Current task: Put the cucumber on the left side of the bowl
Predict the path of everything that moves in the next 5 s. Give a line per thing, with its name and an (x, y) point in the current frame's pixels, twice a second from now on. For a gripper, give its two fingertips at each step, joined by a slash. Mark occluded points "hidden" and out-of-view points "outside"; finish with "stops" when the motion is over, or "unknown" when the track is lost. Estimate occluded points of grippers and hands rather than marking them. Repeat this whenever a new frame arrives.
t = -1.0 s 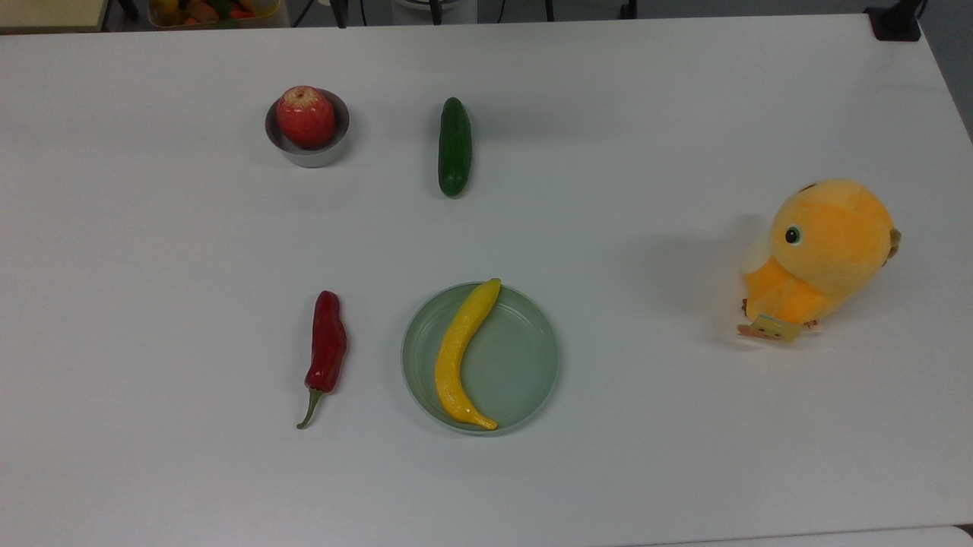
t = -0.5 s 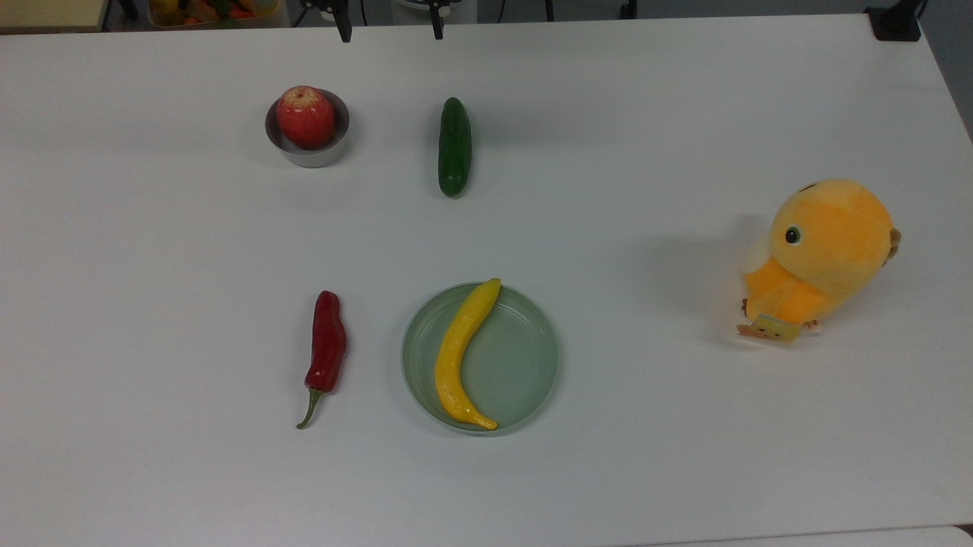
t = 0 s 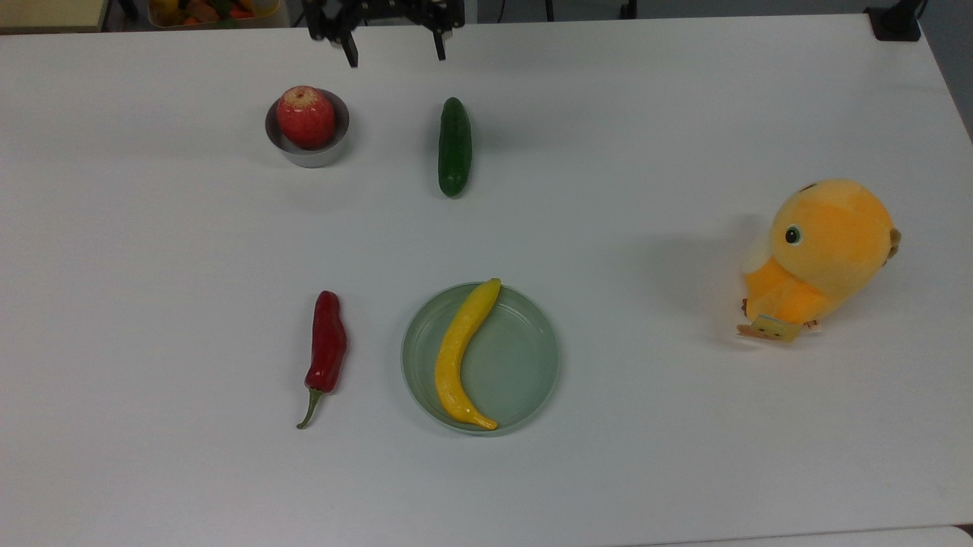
green cucumber: (455, 147) (455, 147) (455, 147) (455, 147) (455, 147) (454, 148) (444, 141) (399, 134) (366, 130) (363, 133) (365, 140)
black two-finger gripper: (354, 67)/(442, 61) (374, 123)/(452, 107) (402, 147)/(471, 129) (419, 167)/(482, 148) (426, 172)/(486, 154) (440, 165)/(471, 156) (429, 159)/(463, 150) (384, 151)/(419, 144) (351, 146)/(387, 142) (343, 147)/(386, 142) (332, 144)/(395, 141)

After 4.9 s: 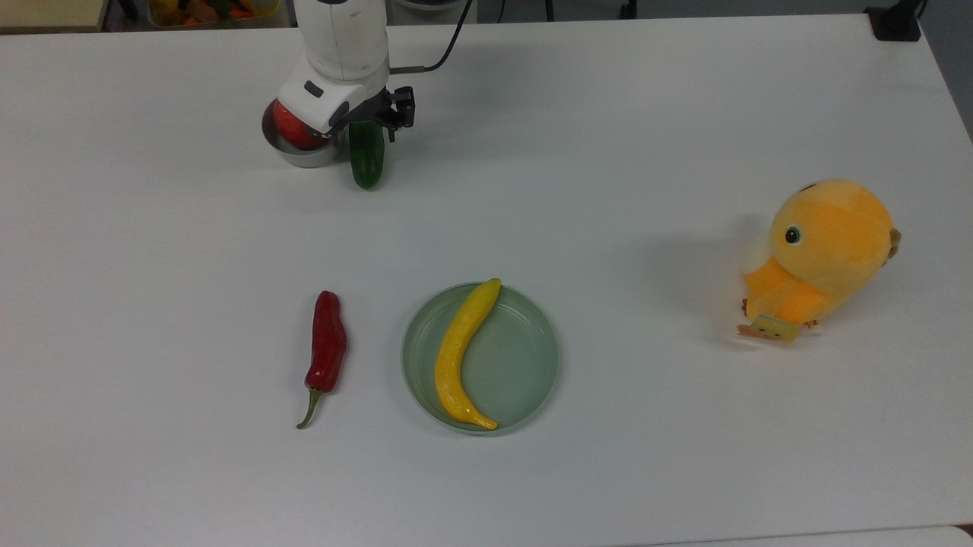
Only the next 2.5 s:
black two-finger gripper: (333, 144)/(394, 141) (327, 144)/(398, 140) (318, 123)/(394, 120) outside outside outside

